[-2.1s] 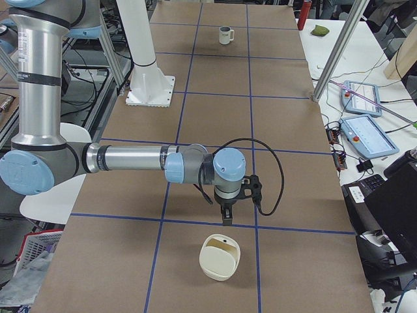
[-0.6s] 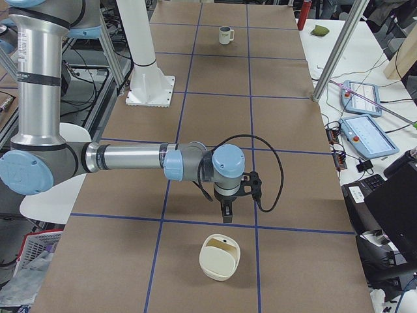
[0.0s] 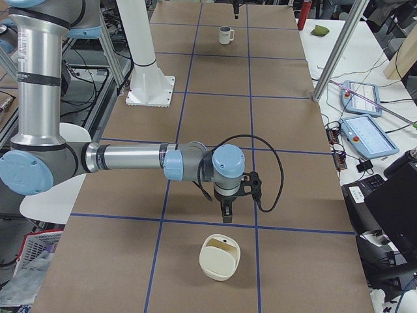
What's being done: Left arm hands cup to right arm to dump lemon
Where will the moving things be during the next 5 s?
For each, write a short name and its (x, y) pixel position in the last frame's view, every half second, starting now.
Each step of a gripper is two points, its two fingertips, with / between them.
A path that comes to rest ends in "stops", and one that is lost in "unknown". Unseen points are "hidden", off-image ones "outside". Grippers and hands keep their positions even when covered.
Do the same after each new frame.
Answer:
white mug: (225, 35) (225, 35) (225, 35) (225, 35) (232, 29) (240, 25) (253, 28) (255, 33) (257, 41) (256, 50) (254, 58)
robot's left gripper: (237, 14)/(238, 19) (230, 22)/(231, 27) (227, 25)/(228, 30) (227, 29)/(227, 30) (228, 21)/(228, 21) (241, 16)/(241, 17) (252, 19)/(252, 19) (252, 25)/(252, 25) (254, 30)/(255, 30) (254, 41)/(255, 42) (252, 48)/(252, 49)
robot's right gripper: (224, 194)/(226, 218) (223, 195)/(225, 219) (222, 196)/(224, 219) (222, 194)/(224, 218) (222, 190)/(225, 214) (226, 179)/(232, 202) (250, 145)/(262, 162) (260, 118)/(271, 132) (245, 91)/(258, 103) (226, 78)/(238, 88) (221, 76)/(233, 85)

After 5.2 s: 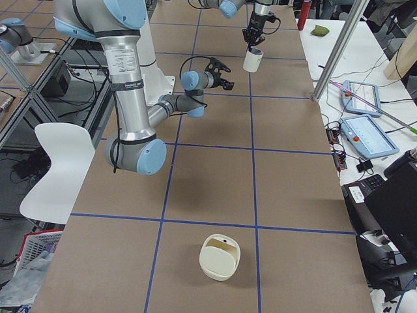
white mug: (253, 60) (247, 65) (241, 70) (236, 74) (234, 75) (233, 75) (232, 75) (231, 74) (232, 75) (233, 76) (245, 90)
robot's left gripper: (250, 51)/(251, 51) (244, 58)/(245, 58) (237, 63)/(238, 63) (233, 65)/(234, 66) (231, 66)/(232, 67) (231, 66)/(231, 67) (230, 67)/(230, 67) (229, 66)/(229, 67) (226, 63)/(233, 68) (226, 58)/(236, 66) (228, 56)/(239, 63)
robot's right gripper: (221, 76)/(233, 84) (222, 76)/(234, 85) (223, 76)/(234, 85) (224, 77)/(235, 85) (224, 76)/(235, 85) (224, 77)/(235, 85) (224, 77)/(235, 85) (225, 76)/(235, 84) (225, 76)/(235, 84) (227, 78)/(237, 85) (239, 86)/(249, 94)

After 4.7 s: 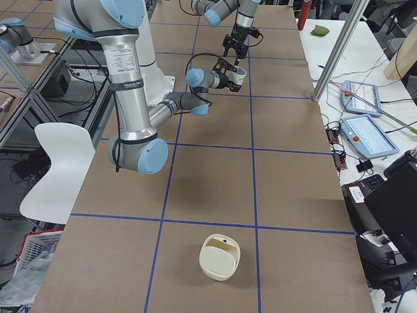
white mug: (237, 77) (252, 101) (266, 126) (267, 156) (264, 178) (256, 190) (247, 202) (242, 202) (238, 201) stops
yellow-green lemon: hidden hidden hidden hidden hidden hidden (241, 205) (238, 202) (234, 199) (231, 197) hidden
robot's left gripper: (227, 57)/(238, 64) (229, 55)/(240, 62) (228, 53)/(239, 60) (228, 52)/(239, 59) (230, 50)/(241, 56) (232, 48)/(243, 54) (233, 45)/(245, 51) (236, 43)/(247, 49) (237, 42)/(248, 47) (237, 41)/(249, 46) (240, 39)/(252, 44)
robot's right gripper: (231, 80)/(241, 88) (248, 96)/(257, 104) (260, 126)/(268, 136) (264, 154)/(269, 166) (262, 183)/(265, 200) (253, 192)/(255, 213) (244, 196)/(244, 218) (240, 191)/(240, 213) (233, 189)/(232, 211) (238, 181)/(235, 200) (240, 182)/(236, 199)

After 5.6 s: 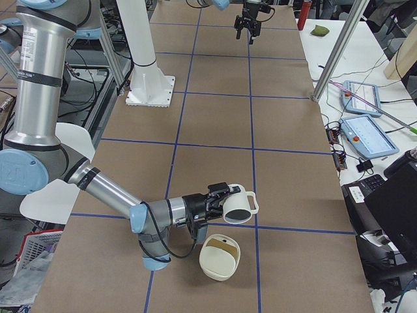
white mug: (238, 204) (237, 205) (235, 206) (233, 206) (232, 207) (231, 207) (230, 207) (228, 208) (225, 210) (227, 205) (230, 196)
robot's right gripper: (241, 190)/(236, 205) (241, 194)/(236, 207) (239, 195)/(233, 204) (236, 200)/(230, 205) (238, 198)/(231, 201) (238, 197)/(231, 198) (237, 198)/(229, 197) (234, 203)/(227, 200) (233, 205)/(225, 200) (232, 202)/(224, 197) (235, 188)/(229, 187)

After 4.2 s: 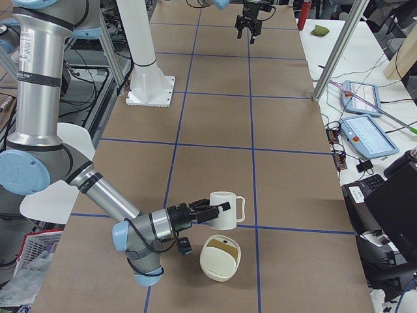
white mug: (224, 211) (228, 202) (234, 193) (244, 185) (253, 177) (263, 172) (272, 176) (298, 159) (303, 139) (298, 120) (281, 108)
robot's left gripper: (241, 38)/(253, 42) (241, 39)/(253, 43) (241, 39)/(253, 44) (241, 40)/(252, 44) (241, 41)/(252, 45) (241, 41)/(252, 46) (241, 41)/(252, 46) (242, 40)/(253, 45) (246, 36)/(256, 41) (248, 34)/(259, 38) (249, 32)/(260, 36)
robot's right gripper: (231, 205)/(224, 200) (233, 197)/(226, 194) (238, 183)/(231, 185) (248, 171)/(241, 180) (258, 158)/(252, 173) (260, 156)/(259, 177) (269, 163)/(271, 186) (294, 150)/(296, 173) (306, 133)/(310, 153) (291, 118)/(296, 133) (270, 104)/(274, 115)

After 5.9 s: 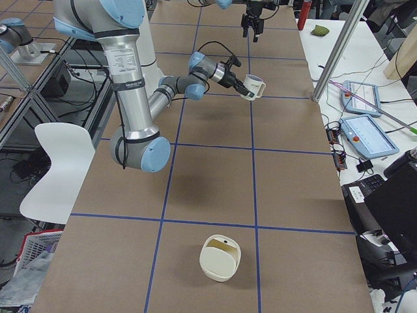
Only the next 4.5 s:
white mug: (253, 87) (248, 83) (245, 80) (243, 76) (242, 73) stops
robot's left gripper: (247, 37)/(257, 41) (244, 42)/(252, 47) (243, 46)/(251, 51) (243, 49)/(250, 54) (242, 53)/(248, 57) (242, 57)/(248, 61) (240, 60)/(245, 63) (238, 63)/(241, 65) stops
robot's right gripper: (249, 90)/(254, 96) (244, 86)/(249, 91) (238, 82)/(244, 87) (237, 78)/(243, 83) stops

